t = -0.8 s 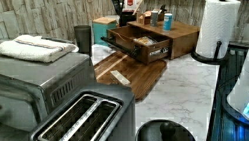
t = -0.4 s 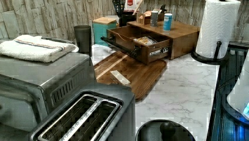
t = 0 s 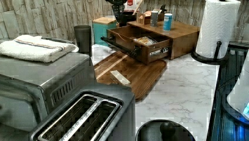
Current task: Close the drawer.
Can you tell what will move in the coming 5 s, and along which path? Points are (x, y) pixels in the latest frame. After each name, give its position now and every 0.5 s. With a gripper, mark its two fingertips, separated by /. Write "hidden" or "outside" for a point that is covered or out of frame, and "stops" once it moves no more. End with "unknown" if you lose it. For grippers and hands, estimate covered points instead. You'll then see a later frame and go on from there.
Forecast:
wooden drawer with black handle: (138, 43) (138, 43) (138, 43) (138, 43) (138, 43) (138, 43) (138, 43) (139, 43) (142, 42) (152, 39) (160, 37)
black robot gripper: (119, 21)/(117, 21) (116, 27)/(114, 26) (119, 40)/(117, 39) (119, 48)/(117, 47) (107, 44)/(105, 44) (109, 49)/(107, 48) (111, 52)/(109, 51) (114, 50)/(112, 50) (120, 48)/(118, 48) (131, 45)/(129, 45) (139, 43)/(137, 42)

